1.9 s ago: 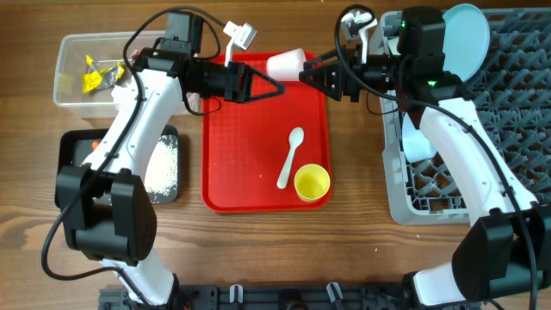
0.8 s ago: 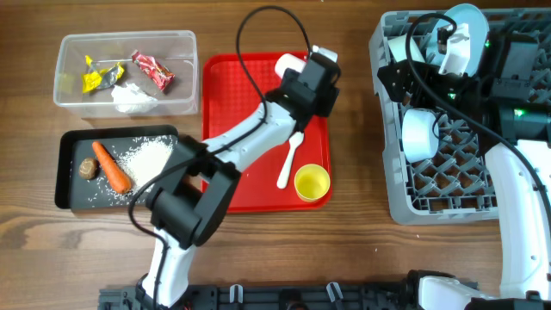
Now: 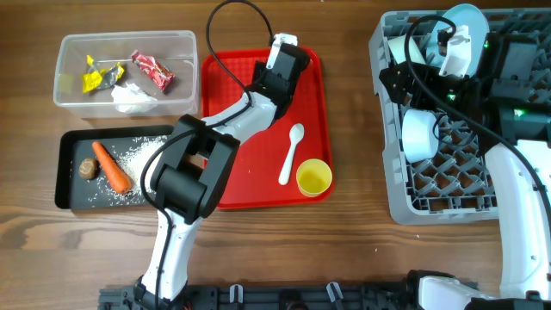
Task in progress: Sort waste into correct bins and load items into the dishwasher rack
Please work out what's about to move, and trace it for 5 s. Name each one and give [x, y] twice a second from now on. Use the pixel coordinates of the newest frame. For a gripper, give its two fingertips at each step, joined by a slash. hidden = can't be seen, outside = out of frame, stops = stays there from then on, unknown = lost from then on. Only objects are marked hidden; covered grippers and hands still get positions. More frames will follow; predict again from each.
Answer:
pale pink cup: hidden [290, 89] [268, 61] [275, 65] [279, 64] [315, 52] [404, 46] [486, 47] [490, 92] [477, 129] [468, 136]
robot's left gripper: [273, 65]/[273, 65] [275, 84]/[275, 84] [257, 65]/[257, 65] [268, 70]/[268, 70] [267, 70]/[267, 70] [266, 71]/[269, 69] [241, 67]/[265, 63] [229, 65]/[259, 62] stops
robot's right gripper: [381, 75]/[415, 80] [378, 77]/[411, 80] [341, 77]/[347, 64] [279, 84]/[280, 62] [275, 81]/[275, 67] [295, 67]/[297, 53] [412, 27]/[418, 24] [483, 48]/[499, 61] [498, 103]/[522, 124] [469, 124]/[493, 143] [464, 139]/[482, 152]

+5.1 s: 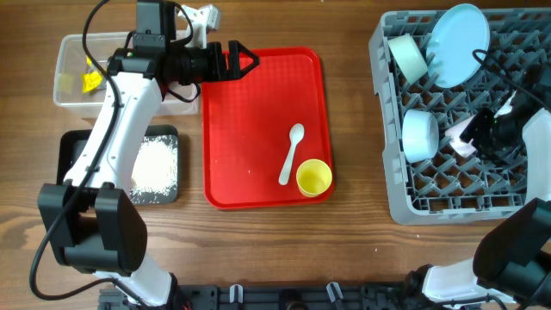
pale pink cup: [466, 137] [468, 136] [469, 136] [466, 139] [458, 136] [451, 128] [450, 129] [451, 129] [455, 131] [462, 139] [468, 144]
light blue plate: [458, 46] [458, 46] [458, 46] [459, 45] [470, 42] [487, 40] [490, 40] [490, 40] [484, 41] [471, 42] [460, 46]
pale green bowl: [407, 59] [407, 59] [407, 59] [409, 57] [420, 47] [439, 34] [442, 33] [442, 33] [436, 36] [421, 46] [409, 56]
light blue bowl: [420, 135] [420, 135] [420, 135] [419, 133] [411, 120] [406, 97] [406, 94] [406, 94] hidden hidden [412, 133]
robot's right gripper: [463, 139]/[481, 152] [477, 104]/[498, 120] [471, 102]/[492, 118] [464, 110]/[487, 126] [452, 112]/[475, 127] [440, 108]/[465, 120] [440, 137]/[468, 155] [331, 102]/[359, 103] [328, 128]/[358, 133] [341, 141]/[374, 146] [345, 140]/[379, 143]

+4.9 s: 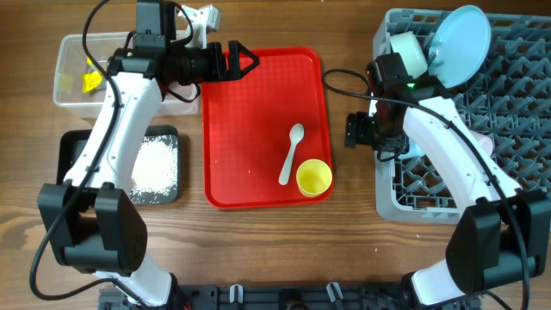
yellow cup: [314, 178] [314, 178] [314, 178] [314, 178] [303, 172] [303, 118] [302, 106] [301, 102] [304, 92] [293, 76] [285, 68]
robot's left gripper: [228, 65]/[258, 61] [228, 65]/[258, 61] [240, 108]/[267, 100] [283, 159]/[315, 171] [292, 171]/[292, 171] [295, 109]/[295, 109] [297, 108]/[297, 108] [297, 103]/[297, 103] [297, 104]/[296, 101] [294, 102]/[300, 97] [273, 106]/[298, 100]
robot's right gripper: [349, 142]/[383, 147] [323, 146]/[355, 144] [407, 108]/[447, 118] [405, 111]/[446, 121] [403, 111]/[443, 121] [352, 100]/[374, 93] [317, 114]/[322, 95] [299, 120]/[305, 105] [300, 112]/[306, 99] [342, 87]/[355, 84] [344, 89]/[358, 86]

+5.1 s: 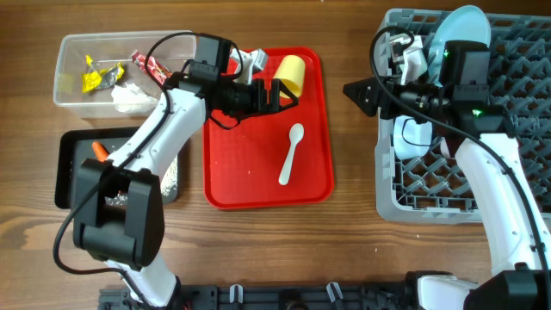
yellow cup: [289, 75] [309, 76] [308, 74] [306, 70] [303, 66] [290, 62] [271, 64] [253, 66] [264, 77] [274, 84] [275, 85]
robot's left gripper: [268, 108]/[296, 102] [269, 94]/[306, 99] [271, 83]/[307, 93] [292, 78]/[292, 78] [278, 64]/[311, 72] [290, 63]/[290, 63] [284, 68]/[284, 68] [249, 69]/[249, 69] [258, 78]/[258, 78] [269, 84]/[269, 84] [273, 86]/[273, 86]
robot's right gripper: [345, 89]/[359, 87] [347, 90]/[365, 89] [348, 97]/[367, 97] [349, 98]/[370, 99] [349, 100]/[369, 101] [351, 105]/[372, 107] [351, 101]/[373, 103] [337, 98]/[356, 89] [304, 99]/[310, 75] [280, 104]/[285, 81] [273, 100]/[277, 81]

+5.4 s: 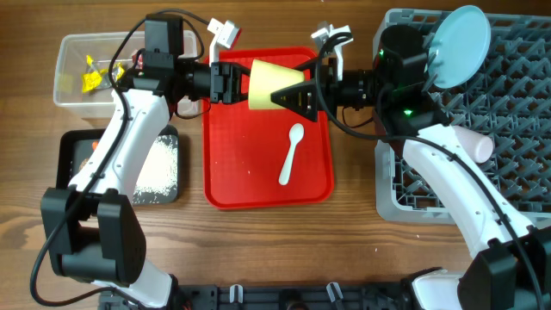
yellow cup: [276, 85] [311, 70] [347, 54] [396, 52] [474, 75] [520, 131] [512, 163] [490, 175] [472, 182] [466, 190] [466, 193]
robot's left gripper: [274, 86]/[273, 87] [274, 85]/[273, 87] [273, 83]/[274, 87] [254, 72]/[275, 75] stops
robot's right gripper: [273, 98]/[276, 82] [284, 91]/[288, 75] [337, 68]/[340, 56] [395, 53]/[411, 55] [473, 72]/[500, 86] [527, 121]/outside [512, 146]/[534, 169] [485, 163]/[508, 185] [469, 165]/[493, 185] [464, 164]/[493, 189] [473, 140]/[506, 162]

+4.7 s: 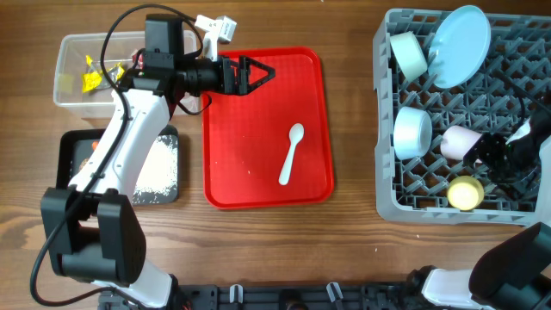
white plastic spoon: [291, 153] [291, 153] [291, 153] [285, 153] [271, 153] [219, 153] [219, 153] [219, 153] [220, 152] [227, 150] [245, 140]
robot's left gripper: [251, 71]/[273, 73] [251, 71]/[273, 73] [237, 77]/[264, 76] [151, 105]/[188, 93] [150, 111]/[188, 99] [151, 112]/[188, 100] [154, 126]/[191, 113] [154, 127]/[191, 114] [144, 133]/[181, 118] stops
robot's right gripper: [464, 164]/[493, 189] [457, 115]/[499, 131] [312, 109]/[349, 109] [282, 136]/[308, 141] [273, 135]/[276, 137] [252, 136]/[266, 140] [221, 146]/[238, 147] [208, 141]/[227, 141] [203, 138]/[216, 138] [210, 137]/[212, 137] [259, 106]/[261, 106]

